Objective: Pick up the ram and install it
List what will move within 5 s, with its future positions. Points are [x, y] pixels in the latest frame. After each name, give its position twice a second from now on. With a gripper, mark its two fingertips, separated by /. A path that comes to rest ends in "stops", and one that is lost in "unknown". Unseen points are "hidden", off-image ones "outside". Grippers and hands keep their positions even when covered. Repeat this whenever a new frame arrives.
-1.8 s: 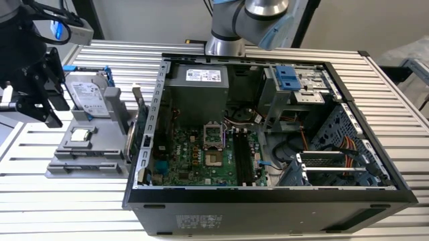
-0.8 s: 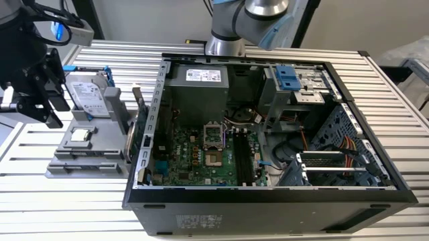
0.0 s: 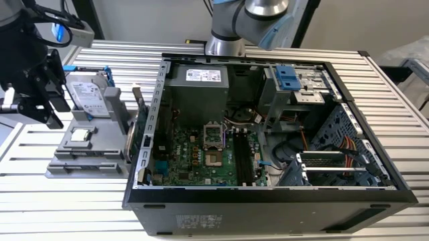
gripper: [65, 96]/[48, 135] [65, 97]/[49, 135] [66, 97]/[49, 136] [66, 99]/[50, 137] [67, 100]/[51, 138] [68, 101]/[51, 139] [68, 102]/[53, 140] [69, 104]/[54, 142] [70, 106]/[55, 144] [73, 108]/[56, 146] [74, 110]/[57, 148]

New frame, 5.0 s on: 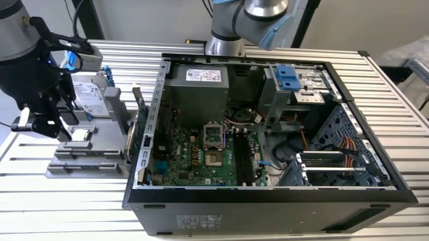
gripper: [74, 110]/[57, 148] [75, 112]/[59, 150] [77, 114]/[61, 151] [78, 116]/[62, 153] [79, 117]/[64, 154] [80, 119]/[65, 155] [81, 120]/[66, 156] [82, 121]/[68, 157] [83, 122]/[69, 158] stops

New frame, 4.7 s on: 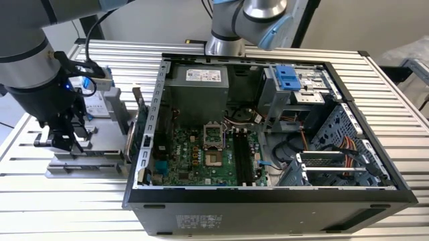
gripper: [84, 124]/[71, 159] [85, 126]/[71, 161] [85, 129]/[71, 164] [85, 133]/[71, 169] [85, 135]/[71, 171] [86, 136]/[72, 172] [87, 138]/[73, 174] [87, 139]/[74, 175] [87, 140]/[74, 176] stops

